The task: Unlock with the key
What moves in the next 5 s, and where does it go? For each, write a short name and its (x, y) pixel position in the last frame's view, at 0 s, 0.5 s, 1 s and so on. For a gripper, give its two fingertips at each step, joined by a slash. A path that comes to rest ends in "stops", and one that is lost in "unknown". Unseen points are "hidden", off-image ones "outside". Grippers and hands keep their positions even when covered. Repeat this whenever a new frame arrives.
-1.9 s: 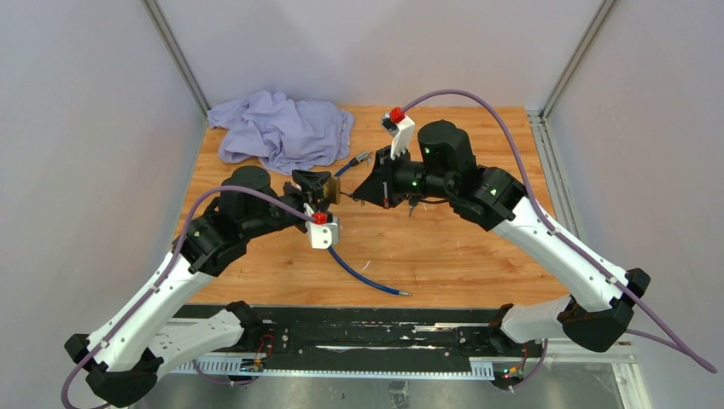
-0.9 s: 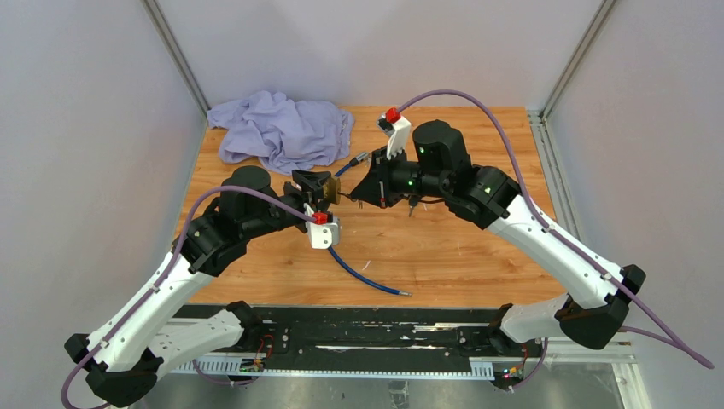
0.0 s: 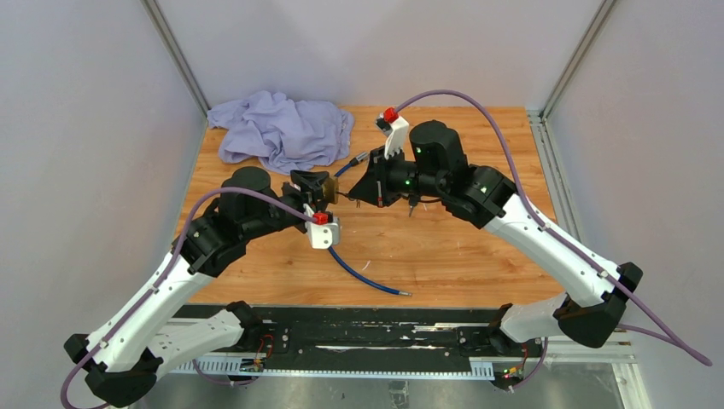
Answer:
brass padlock: (328, 189) (329, 191) (329, 192) (329, 192) (329, 192) (329, 192) (329, 194) (331, 197) (333, 197) (341, 213) (347, 218)
silver keys on a ring: (351, 198) (352, 199) (354, 200) (353, 200) (353, 200) (352, 200) (351, 201) (347, 208) (365, 216) (385, 219) (384, 216)
robot's left gripper: (328, 175)/(329, 200) (328, 177)/(329, 201) (329, 178)/(330, 202) (329, 178)/(330, 202) (329, 178)/(330, 202) (329, 178)/(330, 202) (328, 178)/(328, 202) (333, 182)/(331, 206) (329, 183)/(333, 208) (342, 202)/(345, 229) (348, 206)/(351, 234)
robot's right gripper: (350, 193)/(350, 192) (352, 194)/(352, 194) (353, 195)/(353, 195) (352, 195)/(353, 195) (351, 195)/(351, 194) (350, 195)/(350, 195) (348, 195)/(349, 194) (344, 196)/(344, 196) (364, 206)/(365, 206) (386, 205)/(387, 205) (387, 199)/(387, 199)

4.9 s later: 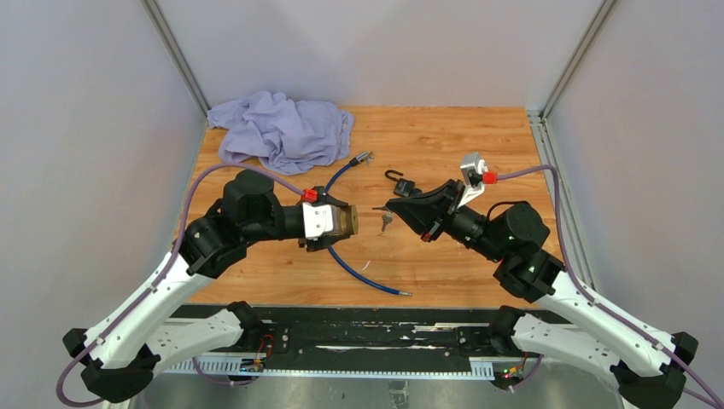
brass padlock: (347, 220) (347, 206) (346, 197) (347, 194) stops
silver keys on a ring: (385, 217) (383, 211) (380, 207) (377, 204) (375, 201) (373, 199) (372, 196) stops
robot's left gripper: (347, 207)/(350, 235) (347, 191)/(350, 220) (350, 181)/(354, 210) (350, 180)/(354, 208) (348, 176)/(353, 204) stops
robot's right gripper: (388, 200)/(388, 200) (388, 187)/(389, 186) (379, 192)/(379, 191) (378, 190)/(378, 189) (374, 184)/(375, 183) (373, 183)/(374, 182) (371, 180)/(372, 180) stops

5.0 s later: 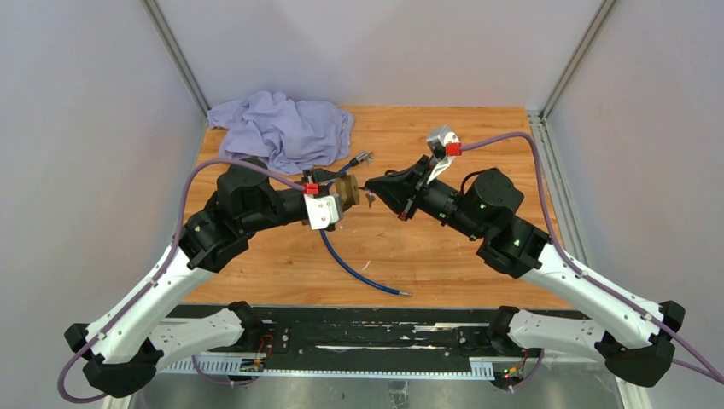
silver keys on a ring: (368, 195) (365, 195) (364, 200) (366, 201) (364, 204) (360, 208) (358, 209) (356, 210) (354, 211) stops
robot's left gripper: (346, 175)/(352, 203) (344, 177)/(350, 205) (345, 179)/(349, 207) (342, 179)/(347, 206) (341, 177)/(343, 204) (340, 182)/(339, 207) stops
robot's right gripper: (366, 182)/(366, 181) (361, 185)/(362, 184) (361, 186)/(362, 185) (365, 191)/(366, 190) (362, 196)/(362, 195) (358, 199)/(359, 198) (356, 200)/(356, 199) (354, 200)/(355, 200) (350, 199)/(350, 198) (357, 212)/(365, 201) (361, 210)/(365, 205)

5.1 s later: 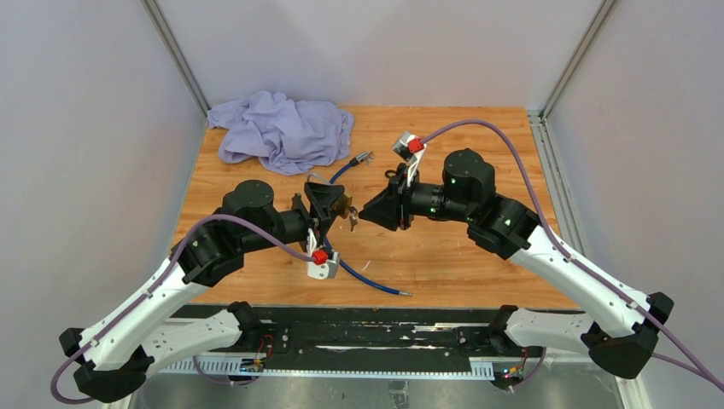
robot's right gripper: (359, 213)/(363, 207) (352, 213)/(353, 211) (349, 209)/(349, 209) (347, 212)/(348, 211) (362, 206)/(366, 203) (355, 212)/(364, 203) (347, 223)/(350, 219) (343, 219)/(343, 218) (343, 215)/(343, 215) (352, 215)/(359, 206) (339, 226)/(352, 208)

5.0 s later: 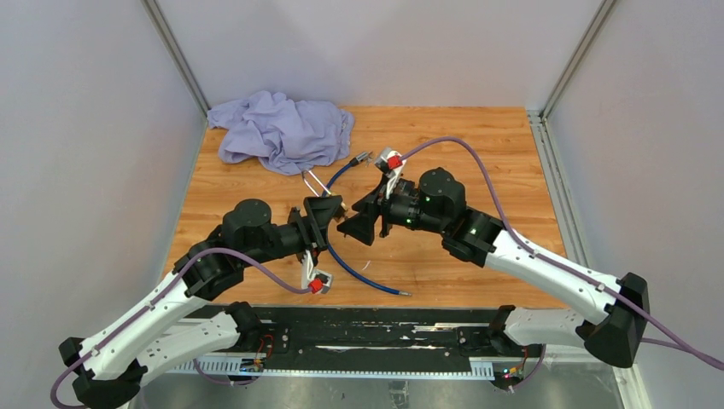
brass padlock: (326, 195) (326, 199) (352, 216) (355, 233) (357, 230) (367, 217) (375, 227) (372, 233) stops
silver keys on a ring: (345, 221) (347, 221) (375, 233) (381, 248) (379, 244) (385, 234) (390, 240) (389, 250) stops
robot's left gripper: (341, 199)/(334, 212) (338, 198)/(332, 214) (330, 197)/(325, 236) (335, 218)/(333, 230) (329, 214)/(329, 216) (327, 162)/(331, 200) (295, 162)/(313, 194) (281, 172)/(304, 198) (262, 164)/(289, 185) (242, 197)/(273, 204) (255, 199)/(283, 203)
robot's right gripper: (337, 226)/(350, 208) (330, 211)/(333, 208) (366, 228)/(368, 225) (364, 243)/(365, 241) (357, 239)/(358, 239) (372, 226)/(374, 227) (378, 237)/(381, 237) (374, 248)/(377, 248) (380, 233)/(398, 234) (456, 191)/(483, 196) (511, 216)/(537, 229)

